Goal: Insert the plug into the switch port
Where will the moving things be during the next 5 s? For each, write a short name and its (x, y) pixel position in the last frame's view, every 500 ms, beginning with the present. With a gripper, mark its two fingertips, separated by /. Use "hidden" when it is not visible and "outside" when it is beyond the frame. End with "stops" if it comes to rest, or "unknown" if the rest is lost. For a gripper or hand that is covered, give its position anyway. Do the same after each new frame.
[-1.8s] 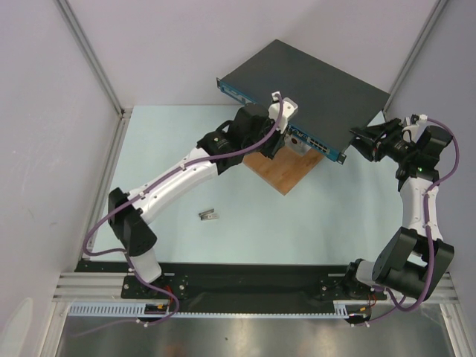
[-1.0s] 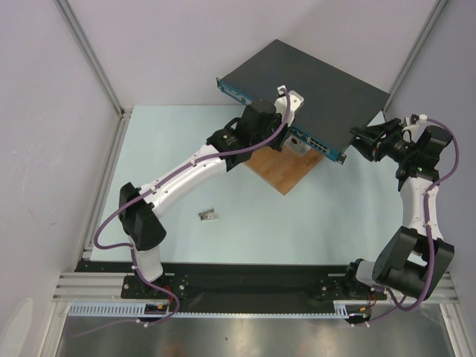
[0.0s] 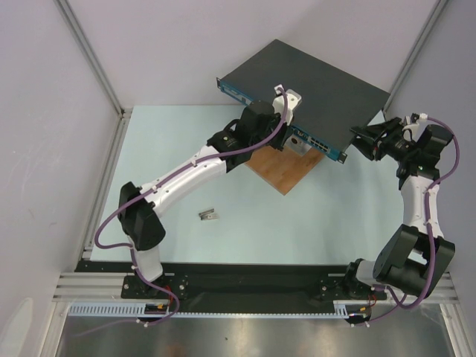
small silver transceiver plug: (206, 212) (206, 212) (206, 212) (206, 212) (207, 208) (207, 207) (208, 205) (215, 202) (231, 233) (234, 241) hidden
robot's left gripper: (289, 131)/(291, 132) (249, 152)/(259, 163) (202, 202)/(207, 212) (205, 205)/(208, 211) (202, 197)/(206, 206) (199, 195)/(202, 208) (203, 199)/(203, 203) (208, 198)/(208, 198) (220, 193)/(220, 193) (212, 209)/(212, 227) (232, 229)/(224, 242)
robot's right gripper: (351, 129)/(350, 139) (353, 126)/(353, 141) (373, 127)/(377, 144) (378, 132)/(386, 145) (375, 132)/(384, 143) (368, 130)/(377, 140) (352, 129)/(365, 132) (339, 135)/(355, 129) (289, 191)/(294, 166) (275, 197)/(280, 170) (288, 183)/(300, 161)

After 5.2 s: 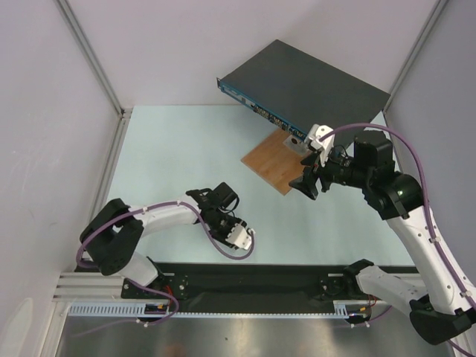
small silver transceiver plug: hidden hidden hidden (253, 164) (251, 164) (251, 162) (248, 161) (253, 160) (266, 155) (279, 150) hidden
robot's left gripper: (234, 232)/(228, 241) (232, 237)/(232, 238) (239, 194)/(239, 195) (245, 169)/(245, 170) (246, 168)/(247, 169) (246, 166)/(246, 168) (235, 162)/(242, 176) (242, 162)/(246, 169) (248, 167)/(248, 168) (272, 160)/(273, 161) (286, 152)/(287, 152)
robot's right gripper: (290, 182)/(301, 162) (294, 177)/(304, 163) (286, 160)/(296, 151) (259, 163)/(264, 159) (252, 162)/(257, 159) (253, 158)/(254, 158) (252, 154)/(253, 154) (251, 156)/(251, 156) (256, 149)/(259, 148) (328, 110)/(340, 113) (346, 134)/(355, 146)

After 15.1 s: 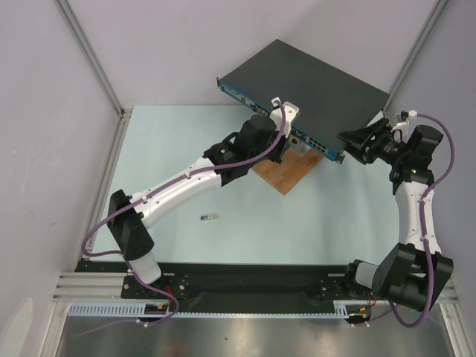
robot's left gripper: (286, 143)/(287, 144) (286, 143)/(287, 143) (286, 144)/(287, 144) (287, 144)/(288, 145) (292, 138)/(293, 139) (291, 136)/(295, 138) (279, 132)/(285, 136) (284, 142)/(284, 142) (292, 138)/(292, 138) (293, 135)/(293, 135) (294, 134)/(294, 134)

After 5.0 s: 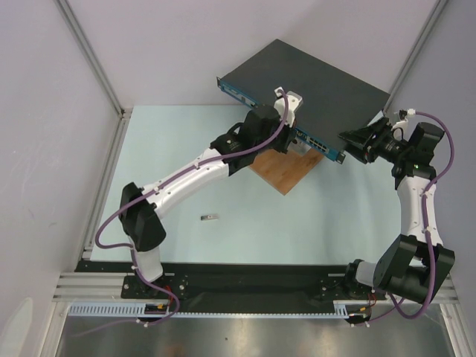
small silver transceiver plug: (210, 217) (210, 217) (210, 217) hidden hidden (241, 212) (244, 224) hidden (252, 196) stops
robot's left gripper: (293, 134)/(294, 134) (239, 171)/(245, 183) (205, 207)/(207, 219) (208, 212)/(209, 218) (221, 211)/(221, 211) (239, 213)/(239, 213) (245, 225)/(245, 225) (247, 224)/(247, 224) (226, 171)/(234, 193) (235, 178)/(237, 201) (244, 190)/(242, 205)
robot's right gripper: (340, 135)/(341, 145) (343, 133)/(347, 146) (362, 134)/(373, 144) (359, 141)/(374, 146) (323, 159)/(337, 148) (275, 218)/(275, 195) (259, 226)/(255, 209) (253, 222)/(253, 222) (262, 198)/(262, 197) (258, 200)/(258, 200) (255, 198)/(255, 198)

